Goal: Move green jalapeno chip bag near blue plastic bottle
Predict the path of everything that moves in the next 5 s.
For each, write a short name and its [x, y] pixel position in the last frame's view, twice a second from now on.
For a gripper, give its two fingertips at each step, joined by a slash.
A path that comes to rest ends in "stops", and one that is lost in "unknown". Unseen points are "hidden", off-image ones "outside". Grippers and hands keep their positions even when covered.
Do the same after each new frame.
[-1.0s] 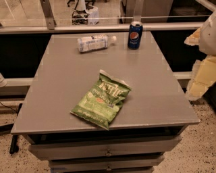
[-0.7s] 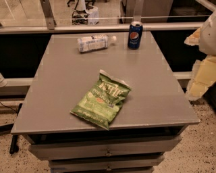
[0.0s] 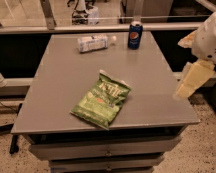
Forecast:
green jalapeno chip bag: [101, 100] [101, 100] [101, 100] [101, 100] [101, 100] [101, 99] [108, 96] [119, 90] [134, 83] [133, 80] [136, 71]
robot gripper: [176, 97]/[179, 44] [149, 99]/[160, 52] [131, 102]/[145, 63] [117, 107]/[133, 73] [109, 107]/[124, 81] [111, 97]/[117, 89] [120, 90]/[123, 87] [133, 84]/[135, 81] [147, 77]/[149, 74] [146, 74]/[148, 72] [147, 66]/[149, 65]

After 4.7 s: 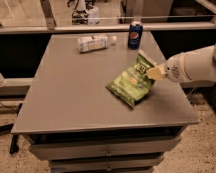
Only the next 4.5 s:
green jalapeno chip bag: [133, 79] [137, 67] [140, 54] [143, 45] [138, 44] [131, 45] [127, 47] [123, 49] [122, 51] [122, 52]
blue Pepsi can: [135, 35] [135, 35] [135, 35] [135, 34] [134, 32] stops
robot gripper: [146, 73]/[148, 71] [148, 62]/[150, 61] [150, 51]/[152, 52] [151, 43]/[153, 44] [145, 41]/[147, 43] [138, 43]/[140, 45] [134, 46]/[136, 47] [129, 48]/[131, 50] [124, 47]/[132, 57] [119, 44]/[134, 63]

